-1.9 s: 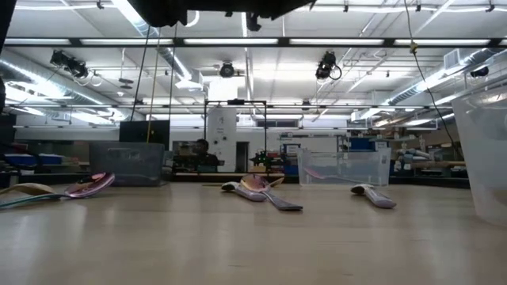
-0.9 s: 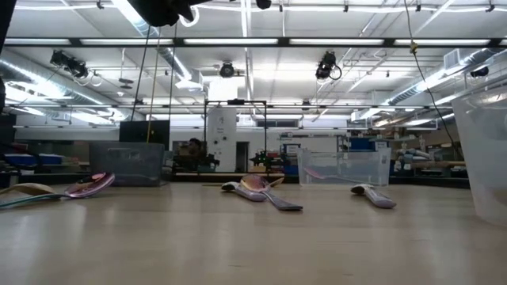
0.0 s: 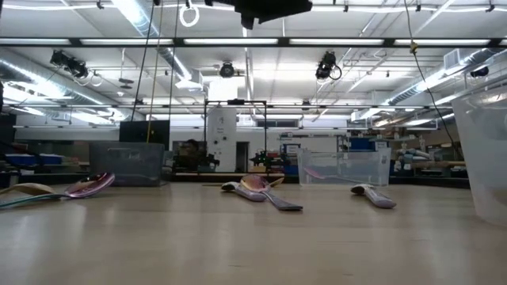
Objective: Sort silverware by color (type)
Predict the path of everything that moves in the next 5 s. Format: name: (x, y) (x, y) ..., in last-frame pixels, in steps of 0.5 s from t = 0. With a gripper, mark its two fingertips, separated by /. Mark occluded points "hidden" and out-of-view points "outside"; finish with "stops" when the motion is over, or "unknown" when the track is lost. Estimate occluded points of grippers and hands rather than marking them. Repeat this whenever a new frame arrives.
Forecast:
gold spoon: hidden (352, 5) (419, 23) (459, 33) hidden hidden hidden hidden hidden hidden hidden
robot's left gripper: (310, 4)/outside (300, 34)/(305, 25) (290, 59)/(295, 54) (290, 60)/(295, 54) (289, 60)/(294, 55) (282, 73)/(286, 69) (268, 68)/(271, 62) (239, 89)/(244, 82) (177, 116)/(182, 107) (98, 119)/(105, 106) outside
robot's right gripper: outside outside outside (419, 11)/(417, 14) (505, 34)/(502, 38) outside outside outside (379, 57)/(375, 56) (346, 26)/(348, 26) (344, 27)/(346, 26)

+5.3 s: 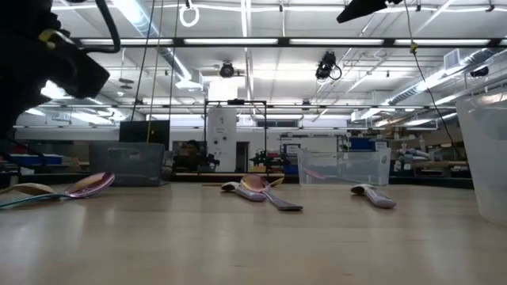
gold spoon: (24, 190) (24, 190) (29, 190) (63, 156) (146, 84) (248, 31) (303, 8) hidden hidden hidden hidden
iridescent spoon with teal handle: (60, 193) (60, 193) (82, 197) (113, 203) stops
robot's left gripper: outside outside outside outside (152, 83)/(153, 83) (259, 23)/(260, 22) outside outside outside outside outside
robot's right gripper: (339, 21)/(341, 21) (337, 24)/(338, 24) (336, 24)/(337, 24) (335, 21)/(335, 22) (325, 4)/(324, 8) outside/(320, 4) outside/(321, 5) outside/(321, 1) outside outside outside

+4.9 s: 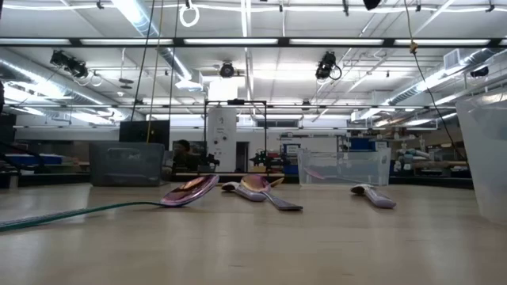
gold spoon: hidden (425, 16) (466, 31) (494, 81) hidden hidden hidden hidden hidden hidden hidden
robot's left gripper: outside (297, 24)/(298, 15) (292, 10)/(289, 0) (255, 38)/(249, 25) (179, 107)/(175, 92) (146, 147)/(153, 133) (142, 155)/(153, 141) (216, 136)/(225, 123) (246, 138)/(255, 130) (250, 139)/(254, 138) (249, 147)/(254, 145)
robot's right gripper: outside (412, 19)/(410, 24) outside outside outside outside outside (460, 72)/(443, 76) (408, 66)/(401, 64) (354, 18)/(350, 23) (331, 30)/(326, 36)

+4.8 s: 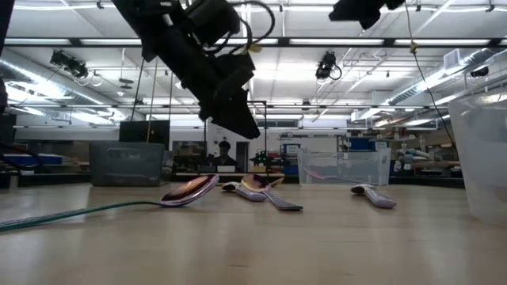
robot's left gripper: (253, 137)/(258, 135) (247, 152)/(252, 151) (237, 168)/(240, 170) (235, 173)/(236, 175) (208, 184)/(209, 186) (207, 182)/(207, 184) (220, 177)/(218, 180) (224, 185)/(222, 187) (216, 192)/(215, 192) (215, 187)/(215, 187) (229, 172)/(229, 172)
robot's right gripper: (336, 9)/(331, 17) (339, 35)/(335, 40) (342, 37)/(338, 42) (341, 17)/(338, 24) (313, 36)/(313, 39) (303, 87)/(304, 90) (302, 105)/(303, 109) (299, 113)/(300, 116) (300, 116)/(301, 119) (301, 116)/(301, 120) (301, 121)/(303, 124)

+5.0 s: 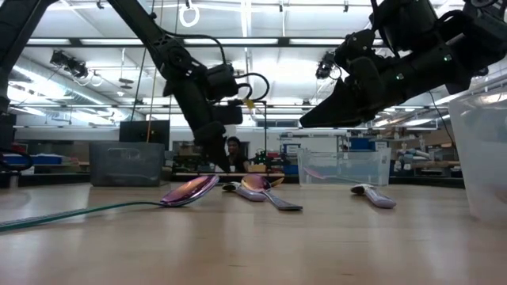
gold spoon: (244, 184) (244, 184) (239, 184) (256, 159) (272, 134) (297, 85) (308, 50) (309, 41) (311, 40) (318, 53) (345, 48)
robot's left gripper: (229, 172)/(229, 172) (234, 183)/(234, 185) (222, 190)/(222, 190) (222, 178)/(222, 178) (246, 154)/(246, 153) (299, 81)/(299, 81) (302, 56)/(303, 56) (304, 50)/(304, 49) (306, 46)/(307, 46) (303, 63)/(304, 59) (285, 84)/(285, 81)
robot's right gripper: (301, 121)/(303, 124) (301, 120)/(302, 123) (301, 120)/(302, 123) (303, 121)/(304, 125) (306, 134)/(309, 137) (317, 112)/(322, 114) (322, 48)/(332, 56) (307, 37)/(318, 43) (307, 31)/(311, 35) (312, 48)/(313, 49) (328, 55)/(328, 57)

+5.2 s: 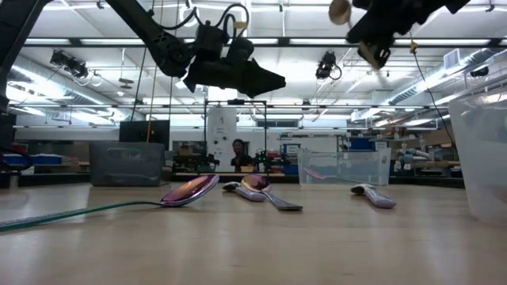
gold spoon: (359, 40) (413, 51) (463, 61) (490, 70) hidden hidden hidden hidden hidden hidden hidden
robot's left gripper: (285, 83)/(284, 79) (282, 87)/(282, 82) (281, 101)/(281, 92) (295, 93)/(292, 80) (299, 80)/(295, 66) (240, 98)/(232, 84) (192, 142)/(190, 129) (158, 147)/(161, 131) (151, 166)/(161, 153) (142, 203)/(153, 196) (115, 225)/(117, 225)
robot's right gripper: (348, 37)/(347, 40) (446, 40)/(445, 45) outside outside outside outside outside outside outside (505, 124)/(485, 126) (503, 118)/(483, 120)

